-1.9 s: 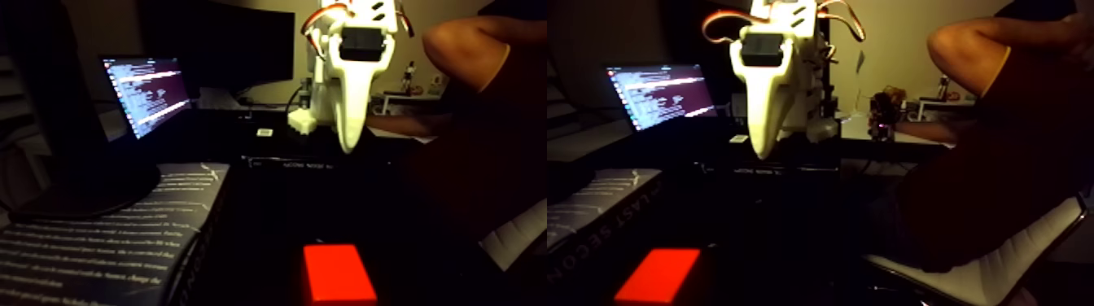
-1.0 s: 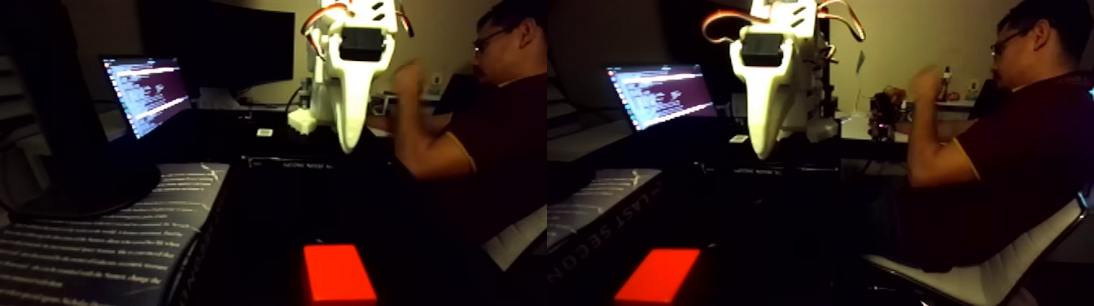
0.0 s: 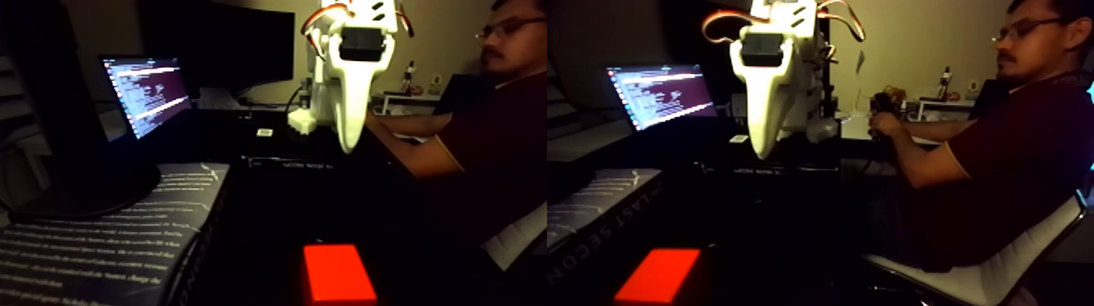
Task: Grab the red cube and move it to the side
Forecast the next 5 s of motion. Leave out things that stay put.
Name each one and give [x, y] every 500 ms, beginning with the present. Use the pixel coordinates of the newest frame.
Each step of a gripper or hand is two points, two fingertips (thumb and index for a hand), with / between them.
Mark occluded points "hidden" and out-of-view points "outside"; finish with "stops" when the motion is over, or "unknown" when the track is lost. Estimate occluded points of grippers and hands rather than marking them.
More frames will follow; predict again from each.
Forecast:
white gripper: [347, 152]/[344, 144] [347, 152]/[344, 144] [347, 152]/[344, 144] [345, 156]/[342, 147] [366, 120]/[357, 116] [375, 173]/[351, 149] [385, 219]/[347, 175] [396, 252]/[348, 189] [407, 285]/[349, 203] [398, 301]/[340, 217] [441, 304]/[337, 227]
hand on the left: [879, 116]/[870, 118] [879, 115]/[870, 117] [879, 115]/[870, 116] [880, 109]/[872, 111] [880, 91]/[872, 92] [879, 87]/[871, 89] [878, 85]/[870, 86] stops
hand on the right: [896, 111]/[887, 103] [896, 109]/[887, 100] [896, 108]/[887, 99] [894, 103]/[885, 94] [889, 87]/[880, 79] [890, 83]/[881, 75] stops

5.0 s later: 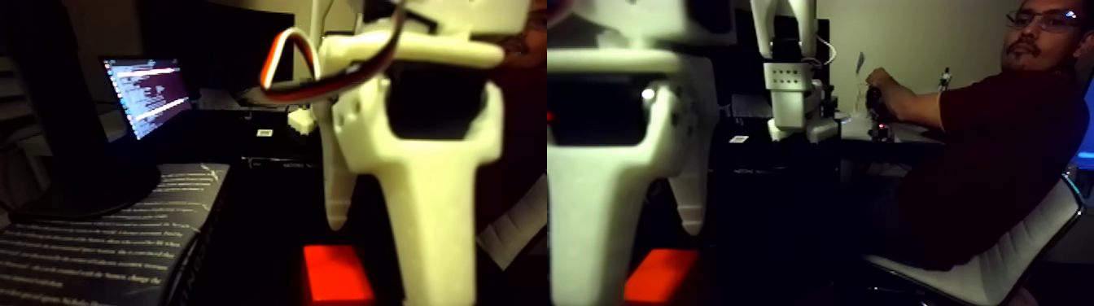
red cube: [338, 280] [338, 280] [338, 280] [338, 280] [338, 280] [336, 276] [336, 251] [360, 177] [248, 128] [183, 169] [176, 171]
white gripper: [441, 304]/[337, 227] [424, 304]/[321, 229] [412, 304]/[323, 252] [401, 304]/[325, 274] [400, 304]/[326, 279] [360, 303]/[329, 276] [346, 278]/[329, 250] [385, 191]/[351, 173] [246, 133]/[258, 125] [166, 179]/[197, 164] [159, 179]/[191, 164]

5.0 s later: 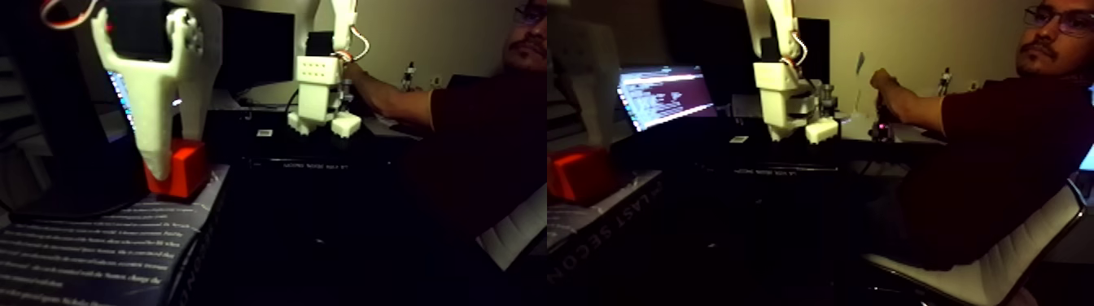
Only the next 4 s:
white gripper: [159, 179]/[191, 164] [154, 191]/[188, 174] [132, 177]/[208, 149] [277, 99]/[269, 89] [346, 112]/[336, 107] [352, 134]/[347, 127] [349, 152]/[345, 144] stops
hand on the left: [880, 80]/[872, 80] [880, 80]/[872, 80] [879, 80]/[870, 82] [880, 86]/[871, 88] [882, 99]/[873, 101] [881, 109]/[873, 110] [880, 116]/[872, 118] [827, 149]/[815, 149] [827, 133]/[815, 135]
hand on the right: [887, 79]/[879, 72] [887, 79]/[879, 72] [893, 80]/[884, 73] [895, 89]/[887, 80] [898, 100]/[890, 92] [899, 108]/[891, 99] [899, 115]/[891, 106] [904, 130]/[894, 128] outside

